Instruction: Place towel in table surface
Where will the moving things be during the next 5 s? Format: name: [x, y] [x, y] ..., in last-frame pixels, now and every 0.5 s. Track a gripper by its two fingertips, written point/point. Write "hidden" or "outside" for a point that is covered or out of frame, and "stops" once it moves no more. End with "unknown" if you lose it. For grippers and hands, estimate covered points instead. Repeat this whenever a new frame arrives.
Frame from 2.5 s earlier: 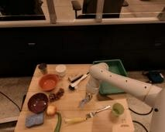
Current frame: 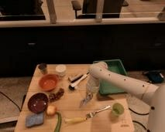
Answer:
robot gripper: [86, 101]/[88, 102] [86, 101]/[88, 102] [86, 101]/[88, 102] [86, 101]/[88, 102] [86, 101]/[88, 102] [87, 101]/[88, 102] [87, 101]/[89, 102] [87, 101]/[89, 102] [85, 101]/[91, 103] [81, 100]/[95, 104] [80, 99]/[96, 104]

